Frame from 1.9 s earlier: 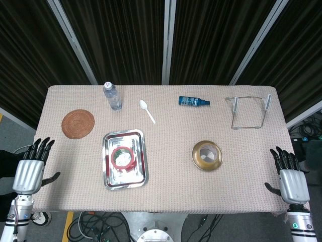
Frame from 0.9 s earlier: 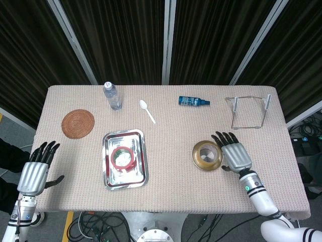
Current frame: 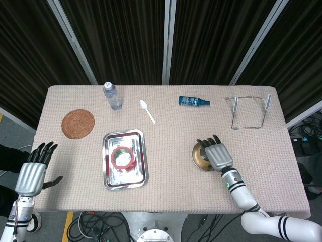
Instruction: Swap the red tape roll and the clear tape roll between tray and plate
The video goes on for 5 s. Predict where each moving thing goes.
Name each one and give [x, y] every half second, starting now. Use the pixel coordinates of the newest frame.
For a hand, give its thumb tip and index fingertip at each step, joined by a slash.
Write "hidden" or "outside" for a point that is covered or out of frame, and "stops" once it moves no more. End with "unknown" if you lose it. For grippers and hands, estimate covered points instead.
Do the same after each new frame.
red tape roll: [122, 158] [122, 158] [122, 158] [122, 158] [122, 158] [122, 158] [123, 158] [125, 157] [134, 148] [153, 133] [163, 132]
clear yellowish tape roll: [207, 154] [190, 152] [168, 164] stops
left robot hand: [62, 177]/[57, 145] [62, 177]/[58, 145] [60, 178]/[55, 146] [62, 179]/[57, 147] [82, 174]/[86, 142] [109, 173]/[120, 143] [116, 174]/[129, 146] [119, 170]/[132, 145] [127, 159]/[141, 135] [143, 143]/[160, 121] [153, 144]/[170, 121]
right robot hand: [208, 167]/[197, 140] [194, 163]/[181, 142] [172, 175]/[156, 155] [172, 175]/[151, 150] [209, 159]/[199, 126] [247, 158]/[253, 122] [256, 156]/[265, 120] [259, 157]/[269, 120] [263, 159]/[275, 123] [269, 161]/[283, 126] [270, 161]/[284, 125]

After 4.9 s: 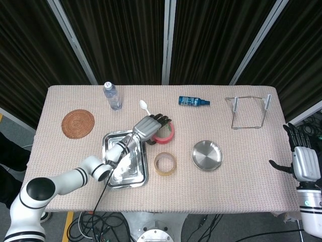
clear yellowish tape roll: [165, 164] [165, 164] [165, 164] [165, 164] [165, 164] [161, 162] [132, 157] [123, 151] stops
left robot hand: [154, 143]/[171, 120] [149, 150]/[167, 125] [150, 167]/[173, 146] [154, 177]/[181, 161] [157, 176]/[181, 162] [154, 173]/[174, 160] [128, 168]/[143, 149] [119, 167]/[133, 144] [90, 171]/[95, 144] [60, 177]/[55, 147] [57, 185]/[52, 154]
right robot hand: [270, 161]/[283, 126] [271, 160]/[285, 124] [272, 161]/[286, 124] [273, 162]/[286, 126] [273, 162]/[287, 126] [273, 162]/[287, 126] [263, 162]/[273, 126] [251, 162]/[256, 126] [219, 156]/[212, 124] [185, 149]/[167, 122] [172, 147]/[154, 122]

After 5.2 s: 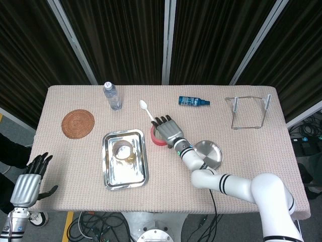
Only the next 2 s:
red tape roll: [162, 134] [163, 133] [191, 139] [207, 152] [207, 154]
right robot hand: [169, 147]/[152, 122] [170, 145]/[153, 118] [197, 151]/[182, 122] [213, 165]/[200, 135] [214, 168]/[200, 137]

